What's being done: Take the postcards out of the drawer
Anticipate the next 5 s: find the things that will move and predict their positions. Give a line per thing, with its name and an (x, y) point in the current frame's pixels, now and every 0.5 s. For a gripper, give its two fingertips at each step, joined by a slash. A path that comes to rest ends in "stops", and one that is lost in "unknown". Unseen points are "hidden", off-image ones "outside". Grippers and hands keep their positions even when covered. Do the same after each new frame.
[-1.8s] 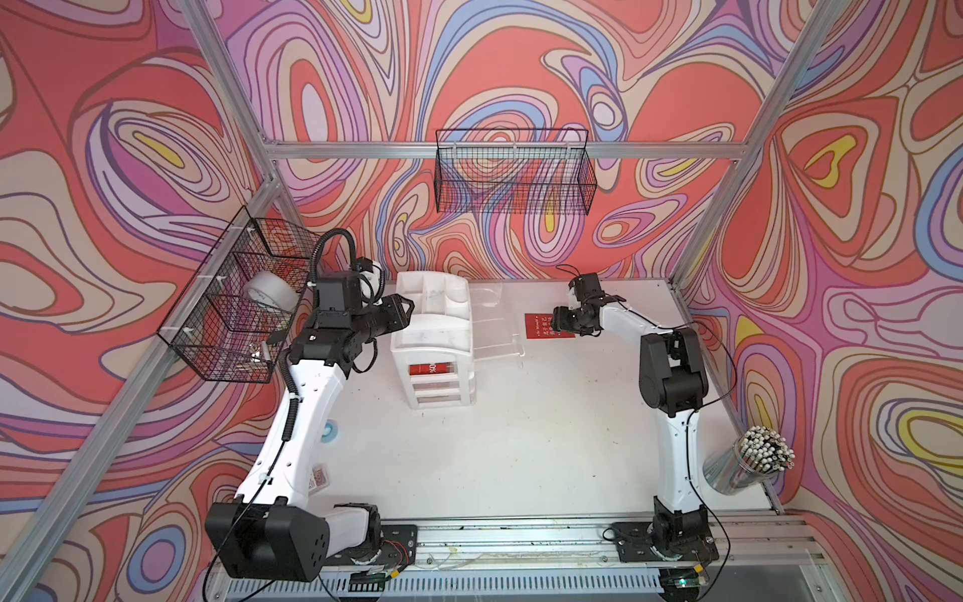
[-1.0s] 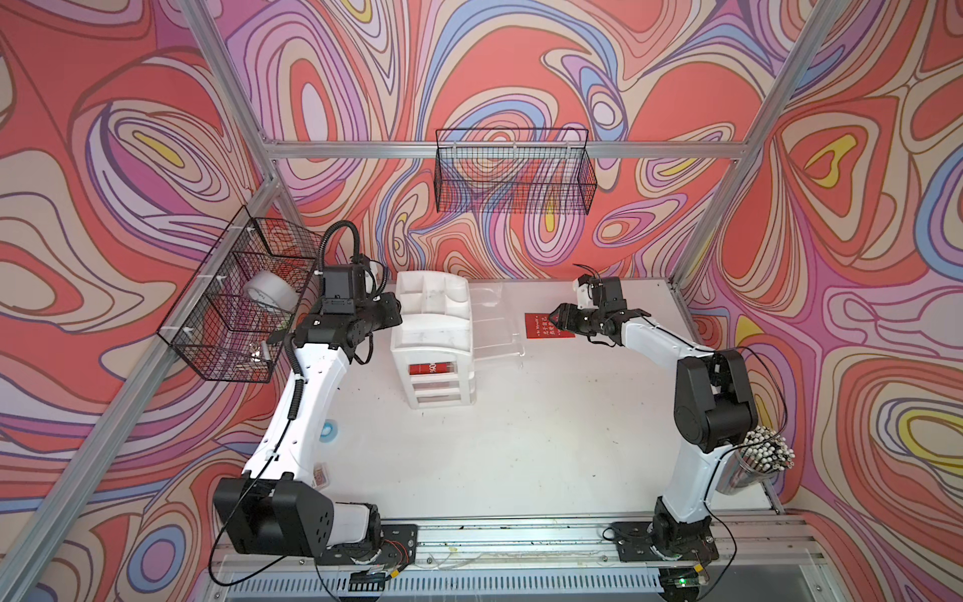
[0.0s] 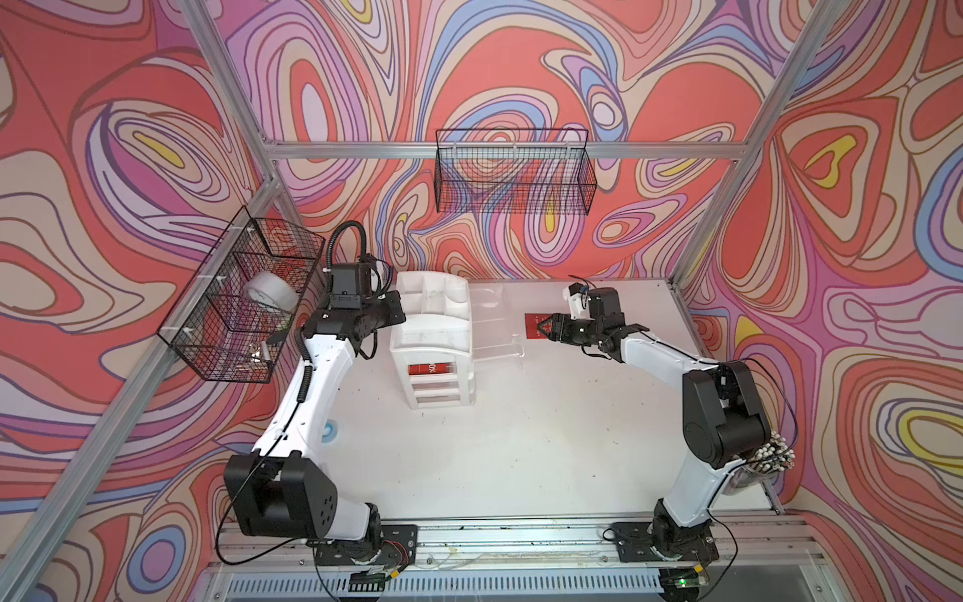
clear plastic drawer: (486, 322) (478, 323) (470, 323) (455, 324) (440, 326) stops
robot's right gripper: (538, 326)/(552, 329) (520, 324)/(534, 326) (509, 327)/(522, 329) (495, 331)/(508, 331) (475, 340)/(488, 340) (467, 346)/(480, 346) (471, 347)/(482, 348) (481, 343)/(491, 347) (479, 341)/(488, 346) (476, 342)/(482, 348) (470, 341)/(475, 348)

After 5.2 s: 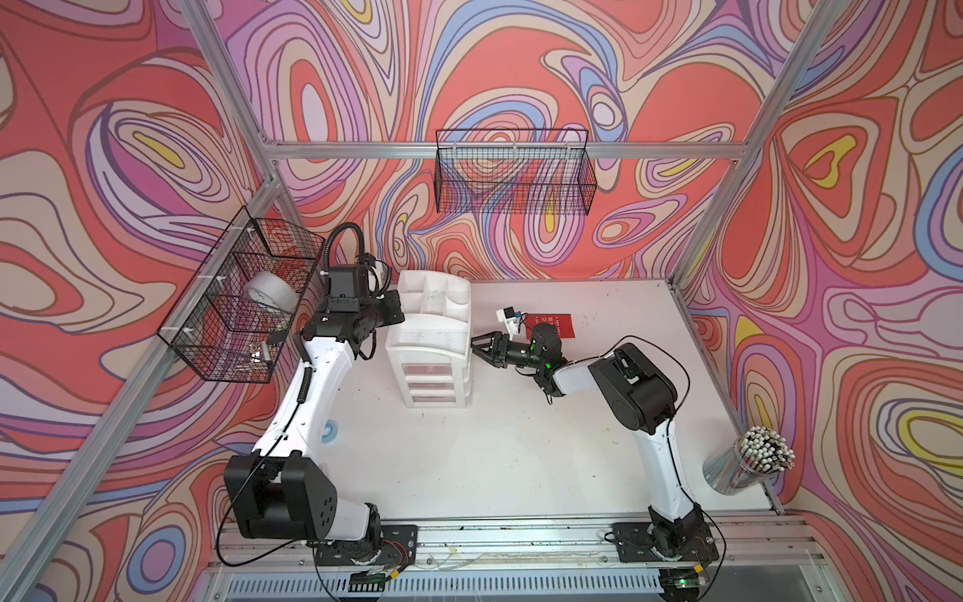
robot's right gripper: (467, 341)/(471, 349) (466, 340)/(468, 348) (467, 340)/(468, 349) (474, 336)/(474, 345) (483, 338)/(482, 347) (489, 339)/(488, 346) stops

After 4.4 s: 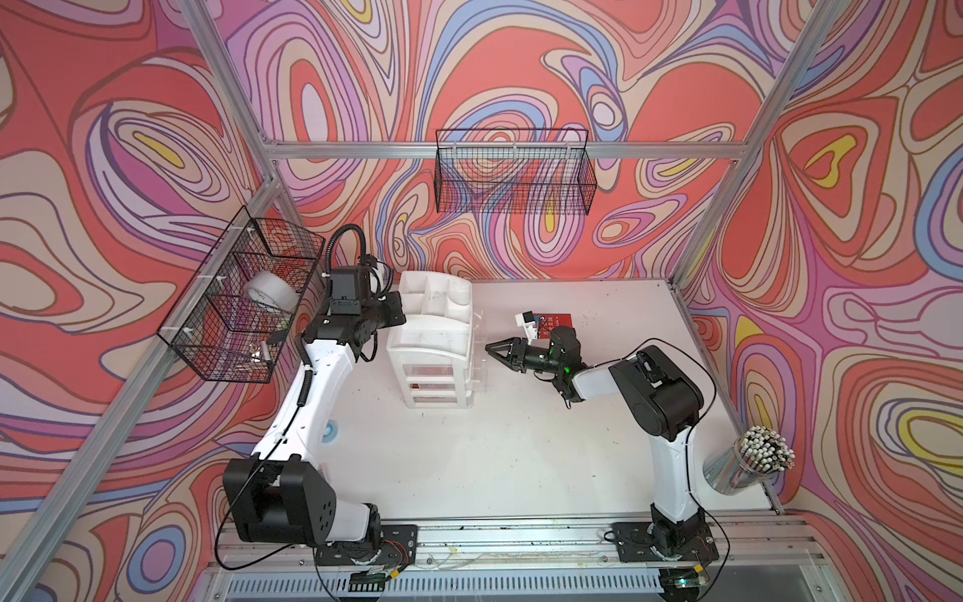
clear plastic drawer: (445, 348) (445, 348) (444, 348) (444, 348) (444, 348) (445, 348) (454, 348) (467, 348) (475, 348) stops
robot's right gripper: (487, 347)/(489, 351) (487, 345)/(491, 351) (481, 341)/(486, 347) (479, 344)/(483, 349) (479, 345)/(483, 350) (482, 346)/(486, 351) (491, 348)/(494, 352) (505, 347)/(508, 351) (513, 347)/(517, 352) (521, 345)/(526, 349) (505, 326)/(513, 327)

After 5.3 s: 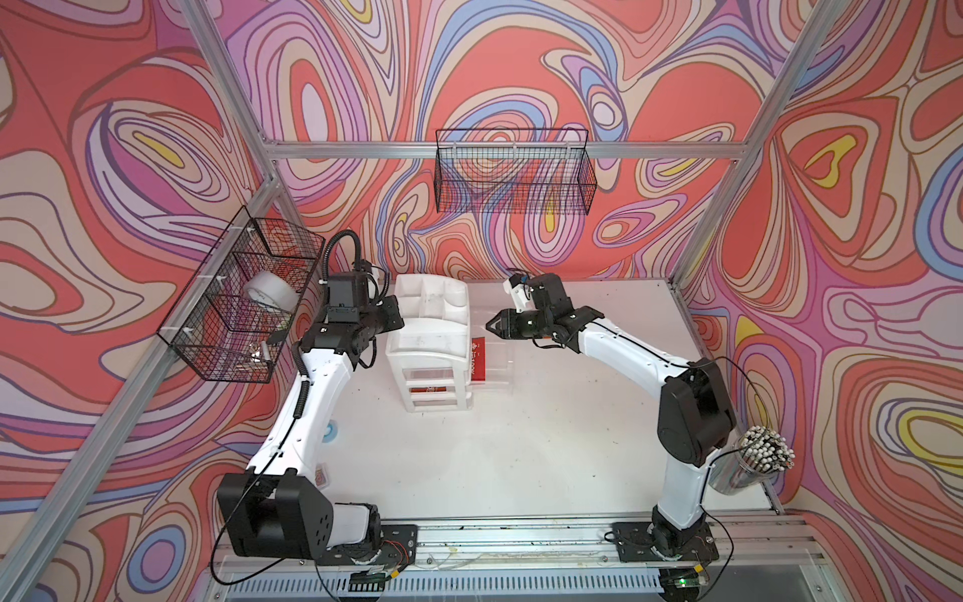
robot's right gripper: (487, 326)/(496, 327) (482, 345)/(492, 345) (477, 349)/(489, 349) (475, 350)/(487, 350) (472, 350)/(483, 349) (472, 349)/(482, 349) (470, 348)/(478, 348) (471, 349)/(473, 349) (472, 349)/(472, 349) (481, 343)/(481, 343) (485, 337)/(486, 337)

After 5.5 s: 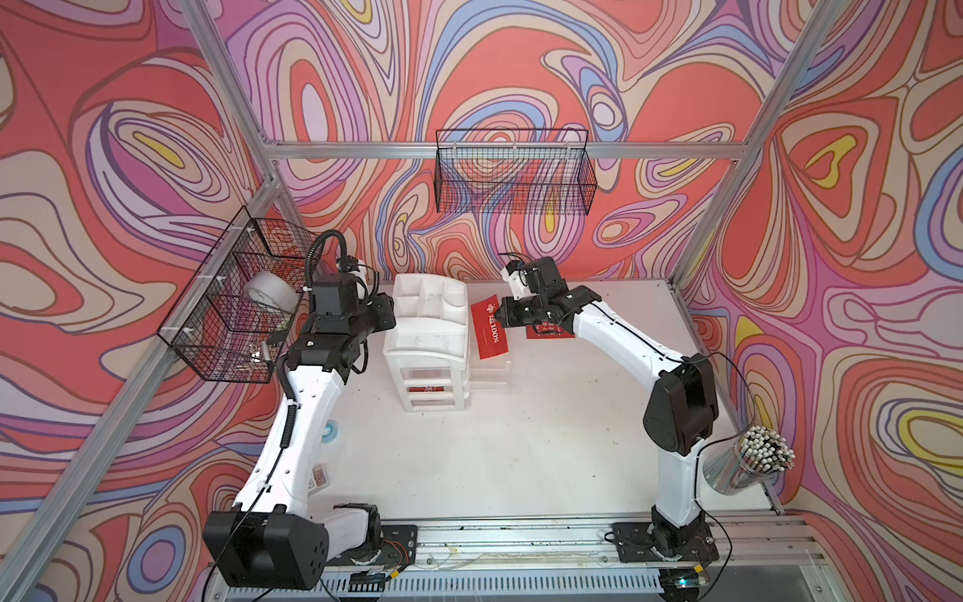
red postcard printed 100%: (489, 327) (512, 324) (525, 333) (524, 346) (523, 348) (521, 344) (512, 321) (511, 304) (516, 300) stops
robot's left gripper: (377, 303)/(393, 299) (420, 295)/(435, 296) (479, 312)/(491, 320) (497, 323)/(507, 333) (508, 336)/(511, 340) (510, 336)/(510, 336) (495, 319)/(495, 319) (502, 295)/(502, 295) stops
robot's right gripper: (496, 315)/(496, 315) (523, 300)/(523, 300) (526, 327)/(526, 327) (524, 335)/(524, 335) (523, 335)/(523, 335) (522, 332)/(523, 327) (541, 306)/(545, 302) (541, 299)/(546, 295) (540, 297)/(543, 294) stops

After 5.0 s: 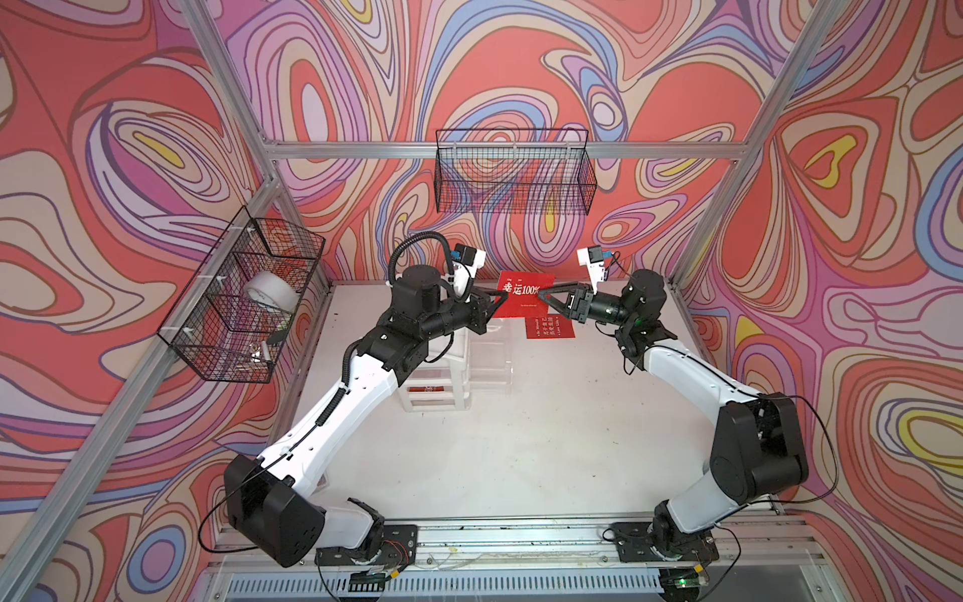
red postcard printed 100%: (522, 295) (525, 295) (535, 282) (554, 294) (553, 329) (552, 350) stops
robot's left gripper: (507, 294)/(507, 294) (503, 292)/(503, 292) (488, 291)/(499, 293) (453, 293)/(467, 295) (417, 310)/(431, 310) (415, 313)/(429, 313) stops
robot's right gripper: (538, 293)/(540, 290) (539, 294)/(539, 294) (547, 282)/(547, 282) (573, 289)/(574, 289) (567, 329)/(567, 329) (566, 348)/(566, 348) (564, 351)/(568, 354) (565, 350)/(570, 352) (567, 348)/(568, 349) (570, 351)/(570, 351) (572, 346)/(576, 348)

